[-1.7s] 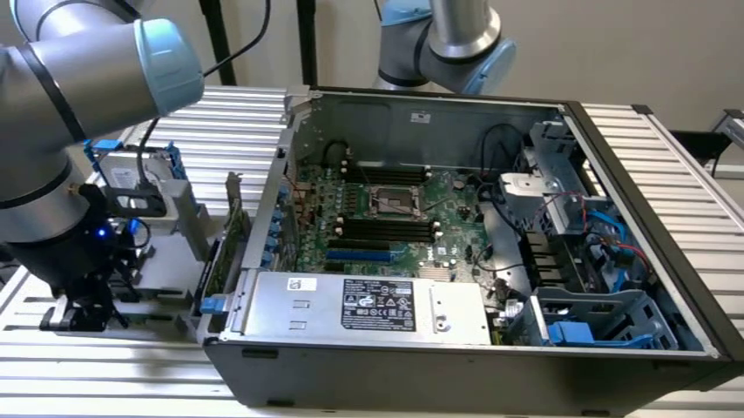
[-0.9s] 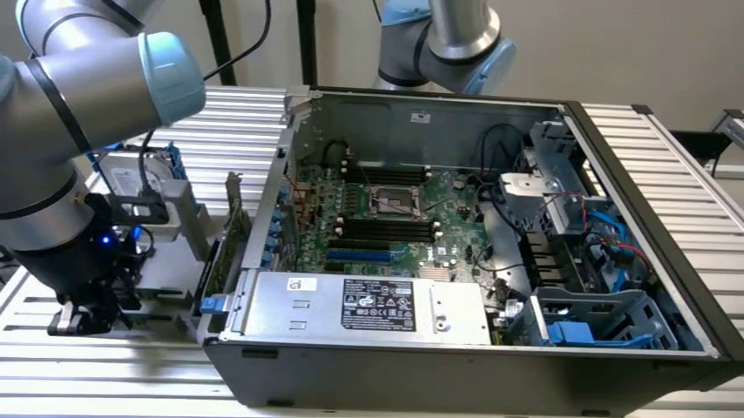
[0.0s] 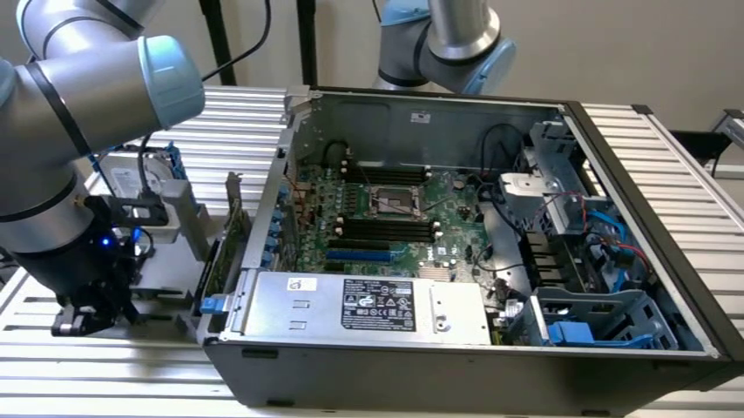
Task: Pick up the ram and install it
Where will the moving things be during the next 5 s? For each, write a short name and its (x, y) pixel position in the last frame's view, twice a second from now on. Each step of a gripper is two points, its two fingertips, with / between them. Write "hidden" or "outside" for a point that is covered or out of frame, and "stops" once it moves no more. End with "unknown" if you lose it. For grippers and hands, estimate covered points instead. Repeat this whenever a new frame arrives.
green RAM stick: (121, 319) (121, 319) (121, 319) (121, 319) (121, 319) (120, 319) (118, 317) (113, 312) (107, 305) (100, 295) (97, 285)
gripper: (128, 313)/(123, 324) (126, 317)/(125, 320) (126, 317)/(125, 320) (125, 316)/(123, 319) (124, 317)/(123, 320) (123, 317)/(122, 320) (121, 315)/(120, 318) (118, 310)/(116, 313) (110, 301)/(109, 304) (103, 291)/(101, 294) (101, 281)/(99, 284)

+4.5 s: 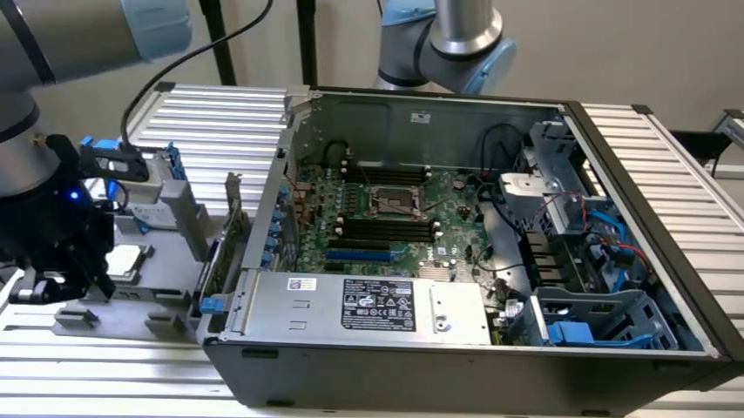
green RAM stick: (100, 295) (97, 285) (98, 274) (101, 262) (106, 250) (111, 237) (119, 225) (129, 214) (152, 209) (176, 204) (199, 200)
gripper: (103, 291)/(101, 294) (101, 281)/(99, 284) (105, 272)/(104, 275) (109, 262)/(108, 265) (113, 248)/(111, 252) (117, 235)/(116, 238) (127, 223)/(125, 226) (142, 211)/(140, 214) (162, 202)/(161, 205) (187, 200)/(186, 203) (214, 199)/(213, 202)

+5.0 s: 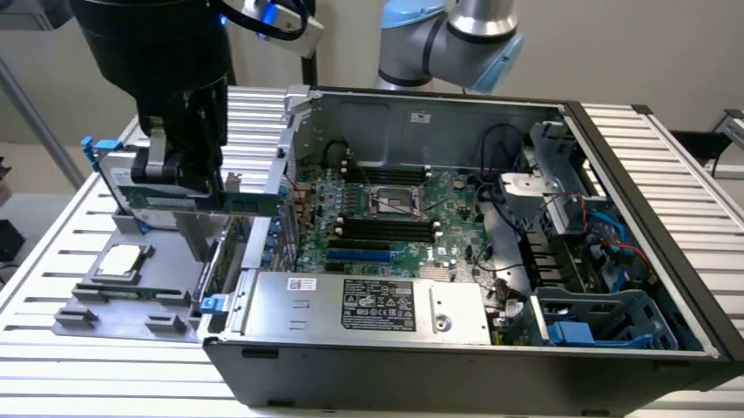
green RAM stick: (199, 200) (226, 200) (252, 198) (277, 196) (302, 191) (327, 186) (343, 177) (359, 170) (371, 162) (382, 155) (394, 150)
gripper: (214, 199)/(213, 202) (240, 199)/(239, 202) (264, 198)/(264, 201) (290, 195)/(290, 198) (315, 190)/(315, 193) (337, 184)/(337, 187) (354, 176)/(354, 179) (368, 169)/(368, 171) (380, 161)/(380, 163) (390, 154)/(391, 156) (402, 147)/(402, 150)

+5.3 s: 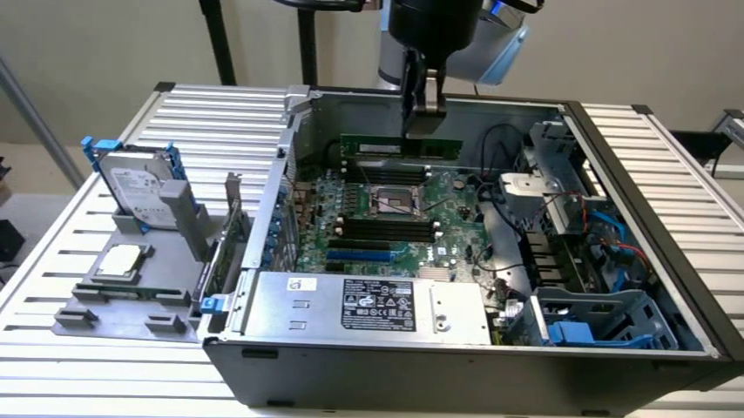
green RAM stick: (401, 147) (406, 149) (408, 150) (408, 150) (408, 150) (407, 153) (405, 156) (404, 160) (402, 165) (401, 171) (400, 176)
gripper: (409, 146)/(409, 148) (415, 148)/(416, 150) (416, 148)/(416, 150) (416, 148)/(416, 150) (416, 148)/(416, 150) (415, 152)/(415, 154) (413, 154)/(413, 156) (411, 158)/(412, 160) (409, 164)/(409, 166) (407, 169)/(407, 171) (406, 176)/(406, 178)

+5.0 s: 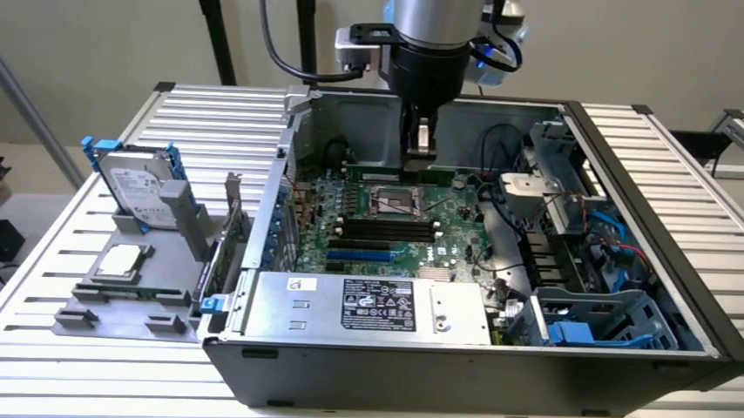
green RAM stick: (400, 176) (398, 182) (398, 188) (397, 192) (395, 196) (394, 199) (394, 202) (393, 206) (392, 211) (392, 215) (391, 217)
gripper: (406, 176)/(406, 178) (405, 182)/(405, 184) (404, 187)/(404, 189) (403, 192)/(403, 194) (402, 196)/(402, 198) (401, 198)/(401, 200) (400, 201)/(400, 203) (399, 205)/(399, 207) (398, 210)/(398, 212) (398, 214)/(398, 216) (397, 218)/(397, 220)

